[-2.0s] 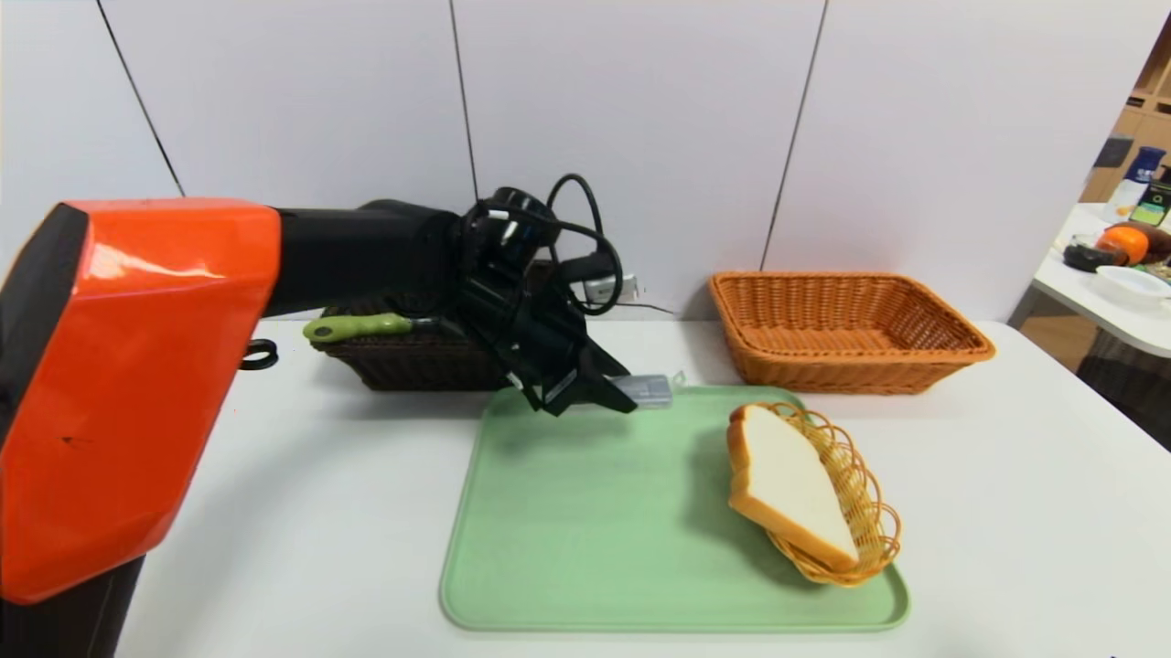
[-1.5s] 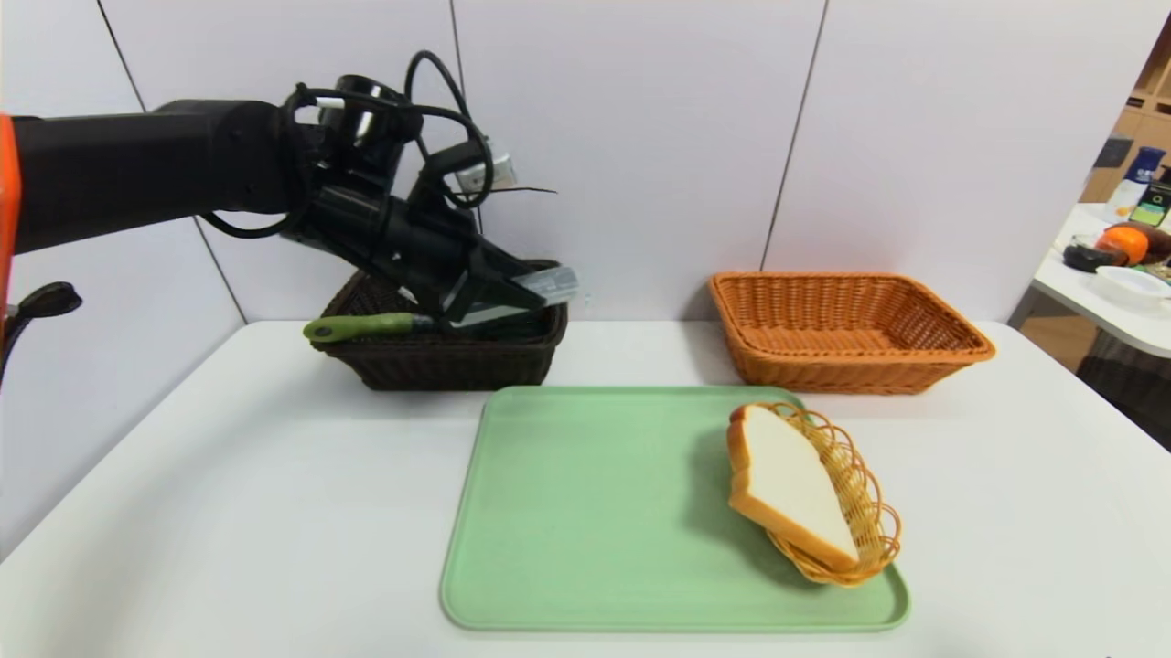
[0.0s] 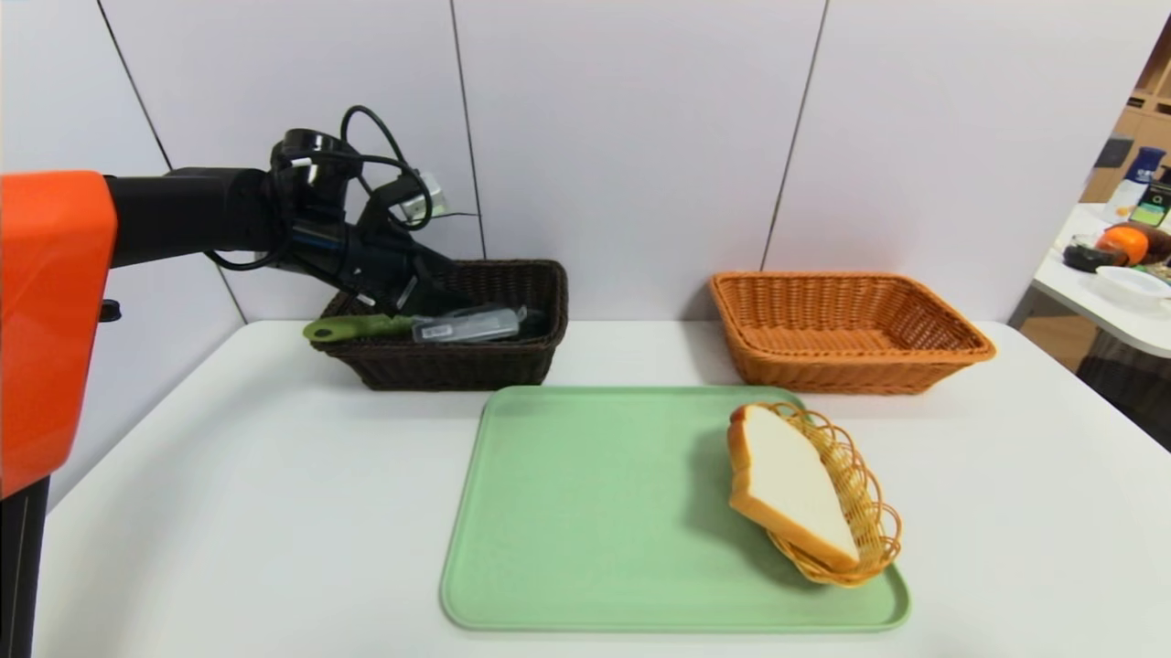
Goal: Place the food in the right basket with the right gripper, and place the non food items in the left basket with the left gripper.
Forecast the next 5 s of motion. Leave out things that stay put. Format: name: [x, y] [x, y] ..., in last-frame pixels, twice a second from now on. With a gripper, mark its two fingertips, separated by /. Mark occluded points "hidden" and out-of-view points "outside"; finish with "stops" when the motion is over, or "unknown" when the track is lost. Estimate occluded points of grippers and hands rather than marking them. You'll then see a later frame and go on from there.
left gripper: [461, 313]/[467, 289] [465, 301]/[464, 279] [469, 289]/[462, 269] [467, 286]/[451, 267] [383, 417]/[331, 387] [304, 540]/[217, 500] [289, 557]/[205, 509] [289, 552]/[207, 504] [295, 552]/[211, 504] [300, 557]/[219, 508] [304, 562]/[224, 513]
right gripper: outside outside outside [1124, 613]/[1166, 562] [1030, 543]/[1089, 486] [934, 477]/[1009, 414] [812, 483]/[892, 406] [756, 491]/[845, 401] [730, 538]/[808, 435] [718, 555]/[793, 458] [715, 544]/[790, 457]

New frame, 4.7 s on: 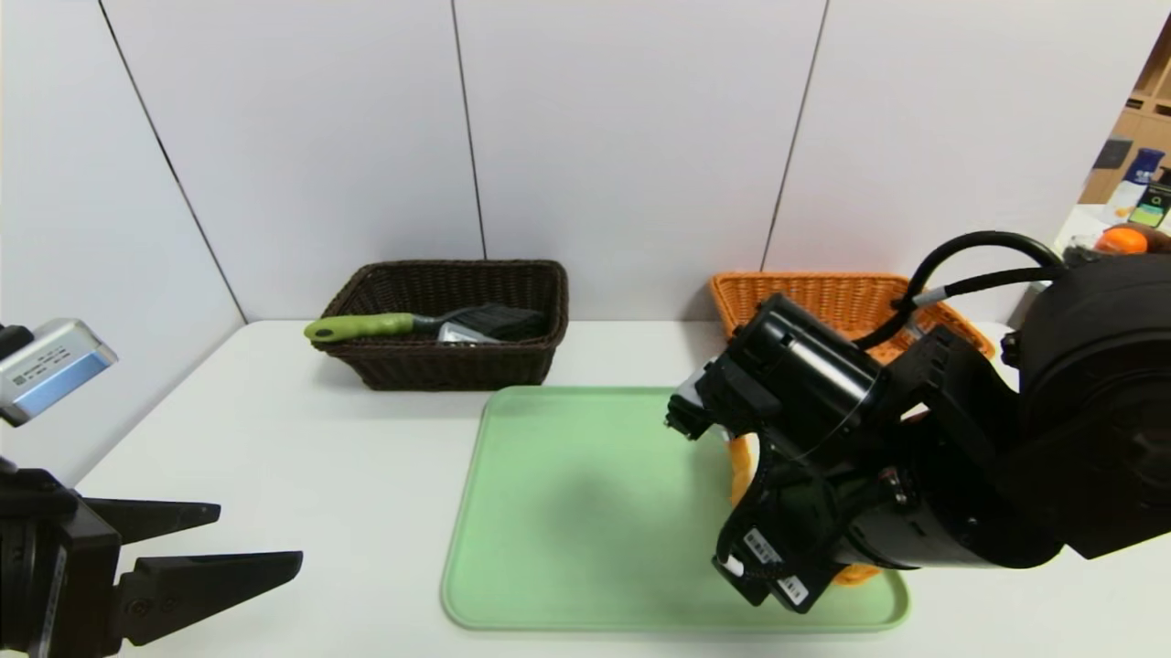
slice of bread: [789, 486] [789, 486] [789, 486] [789, 486] [791, 486] [799, 481] [807, 474] [806, 465] [803, 447] [826, 400] [842, 344]
right gripper: [715, 557]/[790, 464] [715, 538]/[790, 453] [715, 518]/[790, 442] [718, 502]/[789, 435] [726, 496]/[787, 438] [739, 489]/[787, 448] [752, 484]/[787, 455] [756, 475]/[786, 448] [763, 446]/[790, 421] [800, 388]/[824, 366] [830, 322]/[853, 305]

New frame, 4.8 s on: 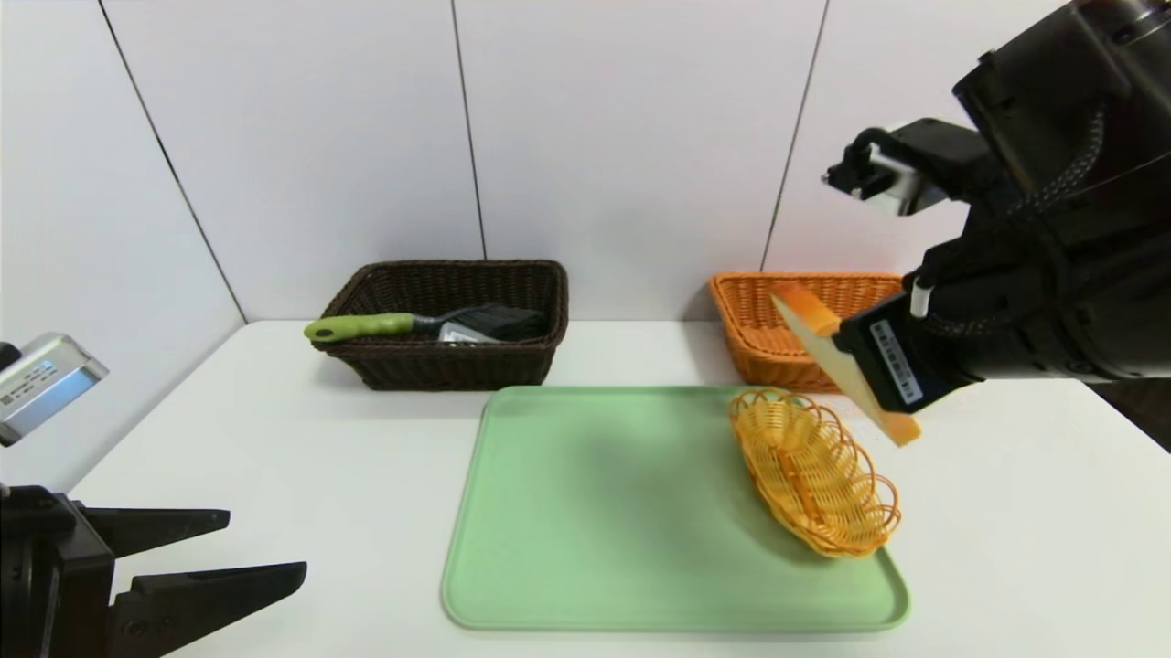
slice of bread: [845, 362] [836, 317] [826, 273] [837, 254] [851, 239] [862, 264] [874, 288] [864, 303] [839, 314] [832, 318] [827, 323]
left gripper: [306, 570]/[229, 517] [306, 574]/[230, 521] [307, 577]/[230, 524] [307, 584]/[230, 531] [306, 592]/[229, 539] [306, 594]/[229, 543] [306, 597]/[229, 547] [304, 598]/[228, 551] [306, 590]/[230, 545] stops
right gripper: [834, 342]/[856, 322] [822, 293]/[848, 281] [810, 244]/[839, 239] [815, 243]/[841, 230] [823, 249]/[845, 225] [839, 274]/[857, 249] [854, 299]/[868, 274] [840, 314]/[854, 288] [809, 323]/[824, 297] stops

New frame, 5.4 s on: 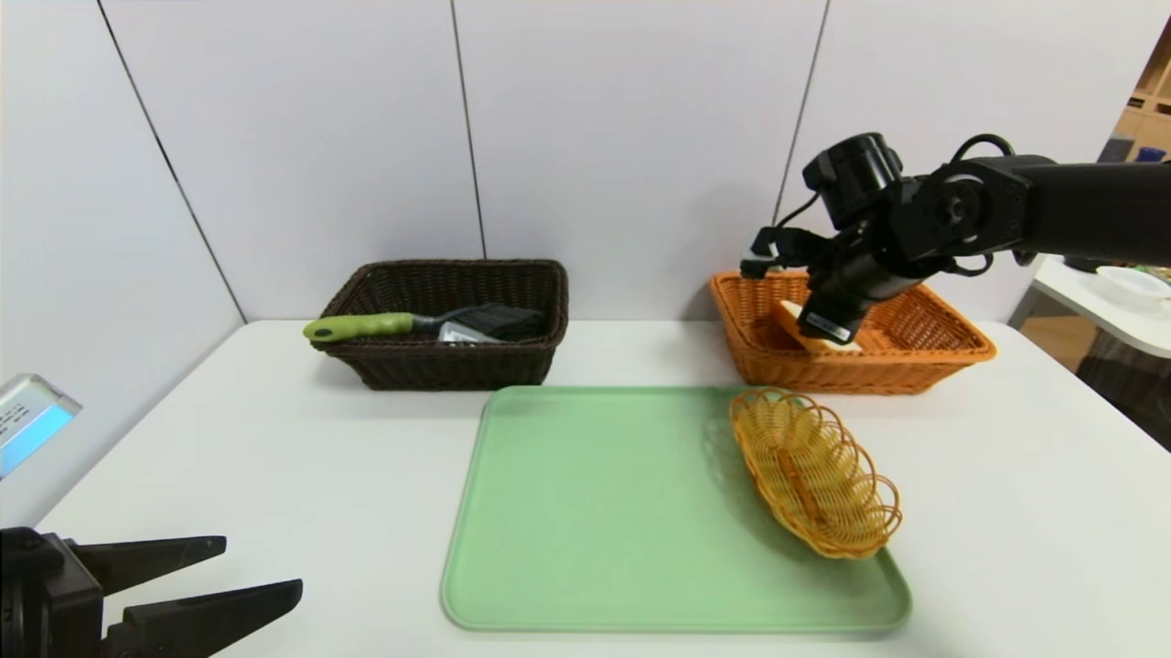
left gripper: [302, 587]/[225, 543] [300, 548]/[224, 506] [298, 487]/[217, 456] [268, 449]/[167, 433] [176, 526]/[91, 506] [84, 602]/[15, 579] outside outside outside outside outside
right gripper: [800, 325]/[823, 280] [840, 308]/[866, 265] [887, 304]/[922, 260] [975, 345]/[1025, 316] outside outside outside outside outside outside outside

